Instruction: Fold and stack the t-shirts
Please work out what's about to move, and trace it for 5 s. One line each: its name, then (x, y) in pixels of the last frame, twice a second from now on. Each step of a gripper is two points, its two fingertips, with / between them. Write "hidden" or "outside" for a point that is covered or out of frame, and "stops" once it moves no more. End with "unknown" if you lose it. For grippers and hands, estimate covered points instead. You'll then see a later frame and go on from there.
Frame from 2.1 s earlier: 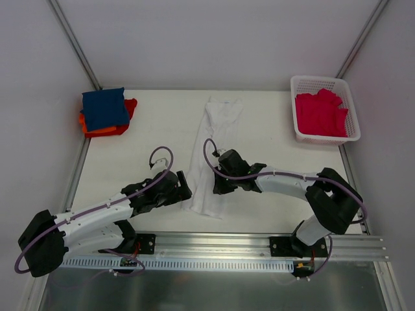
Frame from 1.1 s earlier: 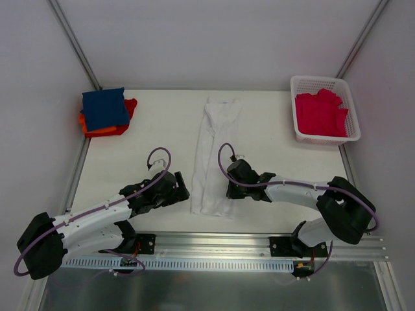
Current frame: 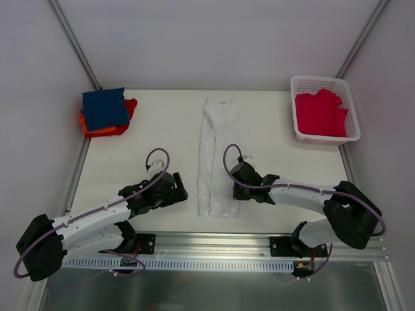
robot's left gripper: (166, 199)/(186, 193) (166, 201)/(187, 196) (180, 198)/(200, 193) (198, 211)/(216, 207) (193, 220)/(210, 214) (193, 216)/(209, 210) (196, 214)/(213, 209) (200, 214)/(215, 209) (202, 215)/(214, 212) stops
robot's right gripper: (234, 195)/(234, 195) (232, 191)/(233, 191) (246, 199)/(250, 199) (249, 210)/(255, 210) (246, 215)/(254, 215) (243, 214)/(254, 213) (245, 211)/(254, 211) (241, 215)/(250, 214) (237, 216)/(246, 215) (239, 216)/(241, 215) (236, 216)/(242, 215)

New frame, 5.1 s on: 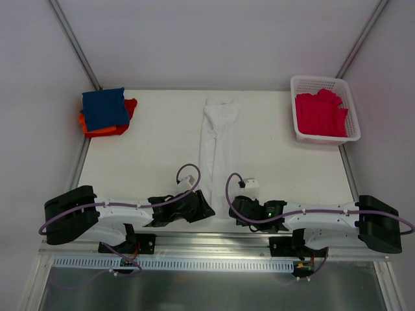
white t-shirt: (220, 159) (220, 159) (220, 159) (220, 159) (220, 156) (220, 149) (219, 143) (219, 139) (219, 138) (219, 136) (217, 133)
robot's left gripper: (205, 215)/(213, 213) (206, 215)/(212, 213) (210, 215)/(211, 214) (211, 214)/(212, 214) (208, 205)/(209, 205) (209, 182)/(210, 182) (210, 162)/(211, 162) (209, 148)/(210, 148) (211, 143)/(212, 143) (210, 141)/(211, 141) (206, 136)/(208, 136)
robot's right gripper: (236, 216)/(242, 215) (237, 217)/(240, 217) (237, 217)/(237, 217) (240, 216)/(240, 216) (238, 203)/(238, 203) (244, 185)/(244, 185) (246, 166)/(246, 166) (243, 149)/(243, 149) (242, 144)/(242, 144) (240, 141)/(240, 141) (237, 138)/(241, 138)

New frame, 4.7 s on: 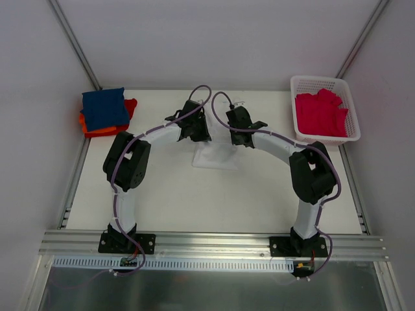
white t-shirt: (219, 135) (217, 132) (216, 130) (216, 130) (216, 130) (217, 138) (219, 150) (220, 157) stops
robot's left gripper: (209, 139)/(210, 139) (198, 137)/(213, 134) (195, 134)/(213, 130) (186, 119)/(205, 115) (181, 135)/(201, 131) (180, 139)/(199, 135) (176, 141)/(196, 137) (174, 146)/(193, 142) (175, 152)/(194, 147) (179, 168)/(198, 164) (178, 179)/(198, 176)
robot's right gripper: (239, 139)/(239, 139) (237, 140)/(243, 139) (238, 141)/(244, 141) (228, 140)/(234, 139) (222, 152)/(222, 152) (223, 163)/(223, 163) (221, 189)/(221, 189) (234, 191)/(234, 191) (243, 191)/(243, 191) (227, 175)/(227, 175) (218, 173)/(218, 173)

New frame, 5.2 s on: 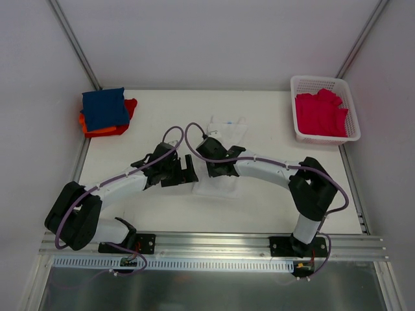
robot's left gripper: (178, 182)/(197, 179) (176, 183)/(196, 180) (176, 184)/(196, 180) (176, 185)/(196, 181) (176, 186)/(196, 182) (177, 186)/(196, 182) (179, 185)/(198, 182) (185, 185)/(203, 181) (188, 187)/(204, 184) stops
robot's right gripper: (214, 171)/(214, 171) (210, 175)/(210, 175) (211, 167)/(211, 167) (220, 149)/(220, 149) (237, 142)/(237, 142) (247, 160)/(254, 160) (236, 187)/(242, 186) (237, 196)/(243, 195) (239, 200)/(246, 199) (233, 196)/(242, 195) (232, 194)/(240, 192)

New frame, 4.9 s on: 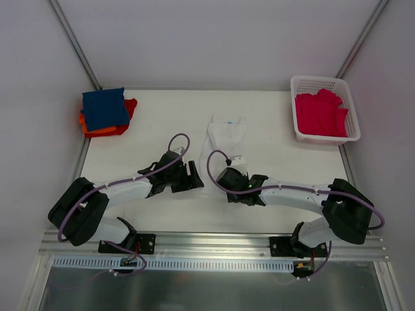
white t-shirt: (221, 159) (221, 159) (221, 159) (220, 159) (220, 161) (222, 156) (224, 148) (226, 143) (226, 146) (226, 144) (227, 140)
robot's left gripper: (189, 188)/(203, 185) (190, 187)/(202, 184) (192, 188)/(199, 186) (196, 190)/(196, 190) (196, 192)/(197, 192) (201, 176)/(201, 176) (205, 156)/(206, 155) (205, 150)/(206, 150) (206, 145)/(206, 145) (208, 132)/(209, 132) (210, 120)/(211, 120)
robot's right gripper: (232, 194)/(240, 193) (232, 193)/(240, 192) (232, 192)/(235, 192) (233, 192)/(233, 192) (236, 194)/(236, 194) (238, 186)/(239, 186) (243, 165)/(243, 165) (247, 157)/(247, 157) (248, 152)/(248, 152) (249, 140)/(250, 140) (249, 125)/(249, 125)

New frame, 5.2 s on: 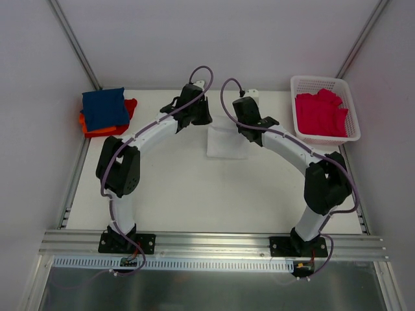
robot's left gripper: (210, 120)/(211, 120) (211, 117)/(211, 117) (198, 119)/(216, 117) (189, 122)/(207, 119) (187, 131)/(206, 128) (184, 147)/(203, 145) (183, 144)/(202, 142) (184, 145)/(202, 143) (184, 145)/(203, 142) (185, 146)/(204, 143) (183, 144)/(201, 141)
robot's right gripper: (248, 125)/(248, 125) (246, 128)/(246, 128) (243, 129)/(255, 129) (261, 121)/(275, 122) (258, 137)/(258, 137) (238, 124)/(238, 124) (236, 126)/(236, 126) (234, 132)/(234, 132) (239, 123)/(239, 123) (254, 120)/(254, 120) (263, 133)/(270, 134)

